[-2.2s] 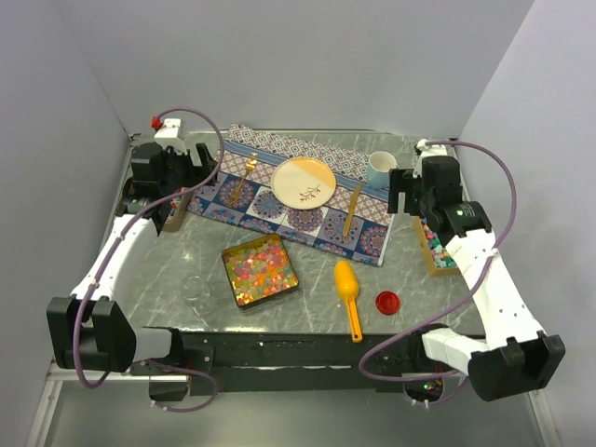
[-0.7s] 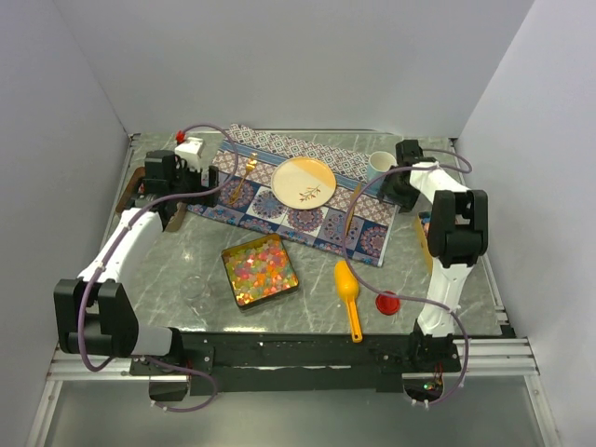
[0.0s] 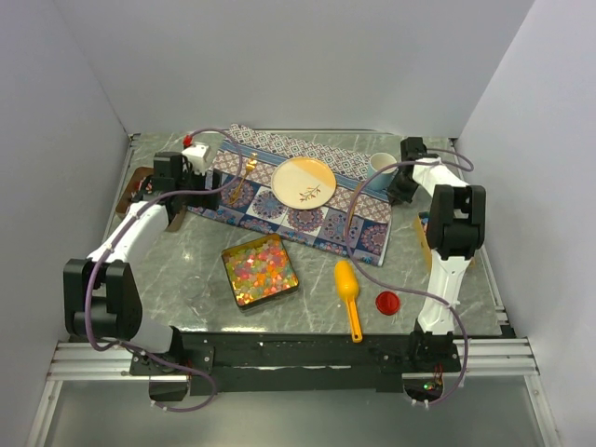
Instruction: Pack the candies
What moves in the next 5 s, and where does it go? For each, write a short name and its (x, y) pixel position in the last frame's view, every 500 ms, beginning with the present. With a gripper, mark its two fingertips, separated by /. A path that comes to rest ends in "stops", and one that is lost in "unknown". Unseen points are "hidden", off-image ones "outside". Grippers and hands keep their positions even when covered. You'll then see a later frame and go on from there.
patterned placemat: (296, 194) (308, 188) stops
gold fork: (244, 178) (251, 184) stops
gold knife: (352, 210) (364, 197) (365, 195) stops
light blue mug: (382, 170) (386, 154) stops
square tin of gummy candies: (260, 271) (260, 271) (260, 271) (261, 270) (281, 263) (299, 268) (302, 266) stops
clear glass jar: (198, 297) (198, 297) (198, 297) (198, 297) (198, 297) (198, 297) (198, 297) (198, 297) (198, 297) (202, 288) (221, 290)
robot's left gripper: (192, 191)/(221, 198) (193, 190)/(222, 197) (207, 199)/(232, 210) (244, 229)/(258, 244) (274, 240)/(274, 240) (301, 245)/(301, 245) (304, 218)/(308, 239) (188, 181)/(204, 206) (182, 255)/(190, 281) (193, 265)/(193, 265) (230, 270)/(230, 270)
robot's right gripper: (392, 205)/(392, 205) (400, 184)/(400, 184) (398, 168)/(411, 176) (391, 176)/(406, 184) (400, 189)/(417, 196) (410, 196)/(426, 204) (409, 196)/(425, 204) (405, 203)/(421, 211) (401, 195)/(417, 202) (399, 203)/(414, 210) (397, 207)/(412, 213)

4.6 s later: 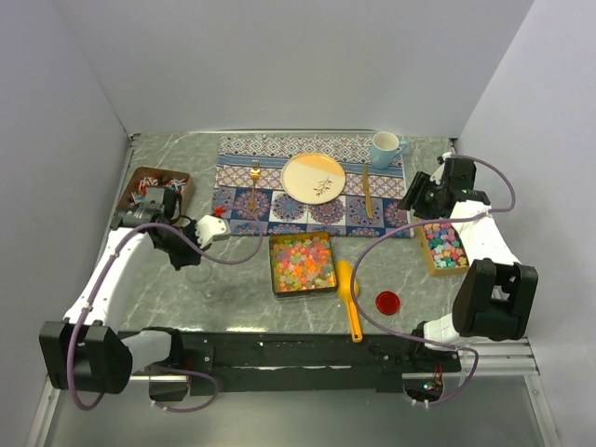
clear glass jar: (203, 284) (228, 292) (236, 295) stops
yellow plastic scoop: (349, 297) (349, 297) (349, 297) (349, 297) (347, 297) (356, 291) (336, 200) (317, 150) (308, 161) (303, 164) (303, 163)
robot's left gripper: (200, 262)/(200, 262) (229, 267)/(231, 275) (231, 228)/(244, 257) (201, 194)/(230, 216) (188, 195)/(219, 213) (193, 191)/(224, 208) (235, 167)/(255, 194) (253, 131)/(269, 155) (254, 108)/(265, 142) (273, 123)/(273, 148) (259, 95)/(264, 116)
robot's right gripper: (398, 206)/(413, 213) (385, 212)/(401, 215) (341, 264)/(359, 260) (345, 319)/(364, 316) (342, 316)/(356, 315) (353, 315)/(360, 315) (339, 209)/(346, 208) (329, 175)/(329, 171) (309, 192)/(309, 192) (301, 188)/(300, 189) (304, 189)/(302, 189)

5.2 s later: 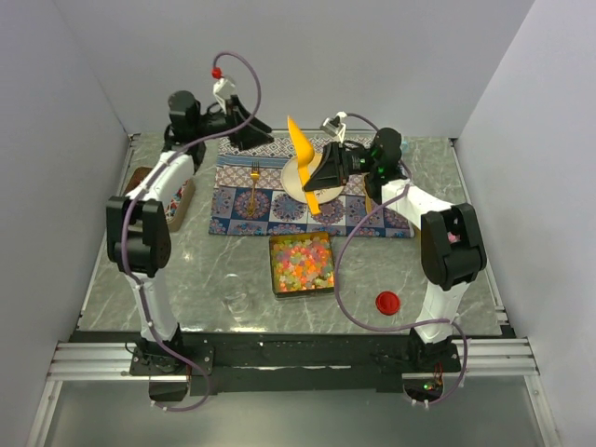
yellow plastic scoop: (304, 162) (297, 161) (295, 162) (293, 161) (277, 154) (262, 149) (246, 159) (250, 167) (250, 169) stops
robot's left gripper: (272, 130)/(274, 139) (277, 123)/(278, 130) (286, 128)/(286, 134) (281, 134)/(281, 135) (259, 133)/(259, 133) (217, 104)/(218, 104) (216, 155)/(216, 155) (222, 167)/(222, 167) (222, 169)/(222, 169) stops
robot's right gripper: (303, 188)/(302, 188) (296, 188)/(294, 189) (294, 187)/(292, 188) (310, 176)/(306, 179) (335, 103)/(332, 95) (296, 114)/(323, 85) (286, 166)/(305, 131) (280, 198)/(287, 172) (271, 196)/(276, 175) (263, 193)/(268, 177) (258, 188)/(262, 175)

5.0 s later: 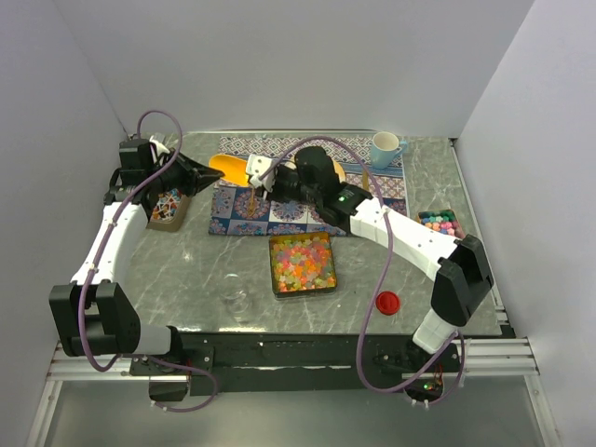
square tin of gummy candies: (303, 264) (303, 264) (303, 264) (303, 264) (304, 264) (307, 264) (310, 264) (305, 266) (296, 270) stops
yellow plastic scoop: (250, 173) (264, 180) (314, 212) (338, 235) (337, 241) (337, 242) (330, 254) (321, 264) (308, 270) (295, 268) (294, 274)
robot's left gripper: (222, 173)/(222, 173) (215, 176)/(222, 156) (198, 171)/(213, 159) (191, 209)/(212, 201) (190, 217)/(212, 211) (190, 221)/(212, 216) stops
robot's right gripper: (257, 186)/(260, 175) (264, 189)/(266, 181) (330, 223)/(329, 214) (342, 237)/(340, 229) (341, 236)/(339, 229) (345, 239)/(342, 232) (338, 251)/(334, 245) (331, 260)/(327, 253) (319, 268)/(315, 262) (305, 263)/(301, 257) (307, 273)/(303, 267)

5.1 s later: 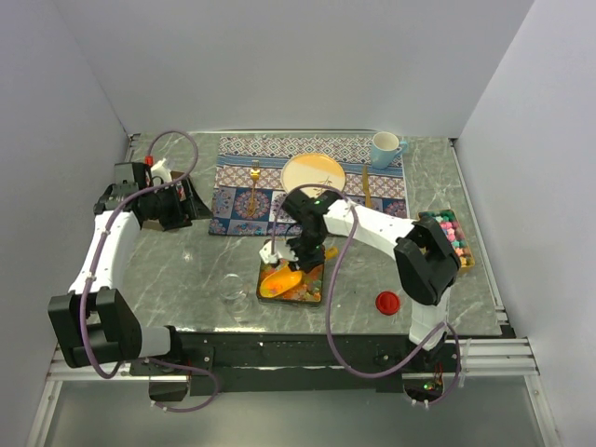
yellow plastic scoop: (294, 275) (298, 255) (289, 247) (272, 251) (267, 251) hidden hidden (268, 256) hidden (272, 218) (263, 205)
robot's left gripper: (192, 223)/(213, 214) (192, 224)/(212, 216) (175, 215)/(198, 207) (168, 210)/(193, 202) (168, 211)/(192, 203) (167, 211)/(192, 204) (166, 210)/(191, 202) (162, 211)/(187, 202) (175, 206)/(198, 204) (223, 212)/(223, 212) (228, 206)/(228, 206)
robot's right gripper: (307, 272)/(303, 266) (316, 265)/(313, 259) (298, 238)/(295, 231) (282, 240)/(277, 233) (277, 245)/(272, 237) (274, 244)/(268, 238) (272, 249)/(266, 243) (274, 252)/(268, 246) (286, 226)/(282, 218) (271, 215)/(269, 206) (253, 206)/(253, 197)

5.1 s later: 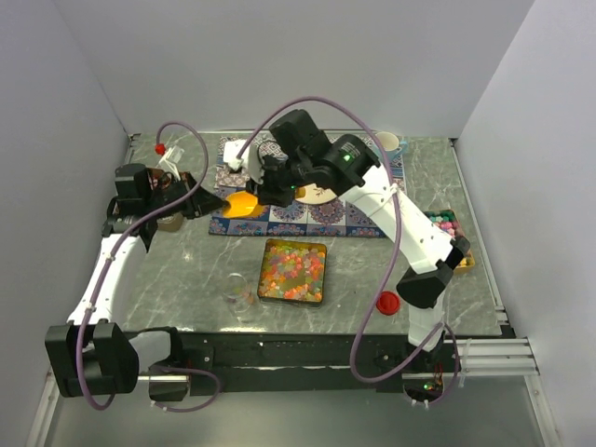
yellow plastic scoop: (261, 201) (328, 203) (352, 199) (325, 184) (309, 184) (300, 188) (300, 191) (303, 194) (322, 195) (395, 220) (453, 240)
robot's left gripper: (228, 202)/(228, 202) (214, 144)/(223, 145) (258, 180)/(265, 166) (277, 183)/(278, 170) (283, 187)/(283, 178) (285, 190)/(285, 189) (287, 194)/(287, 193) (287, 198)/(287, 197) (282, 191)/(284, 185) (252, 155)/(259, 150) (253, 161)/(259, 155)
robot's right gripper: (258, 203)/(259, 194) (359, 200)/(363, 194) (357, 181)/(362, 176) (324, 187)/(327, 181) (314, 182)/(317, 175) (301, 189)/(302, 181) (303, 197)/(305, 187) (310, 203)/(312, 192) (321, 203)/(322, 195) (423, 225)/(430, 219) (477, 269)/(485, 264)

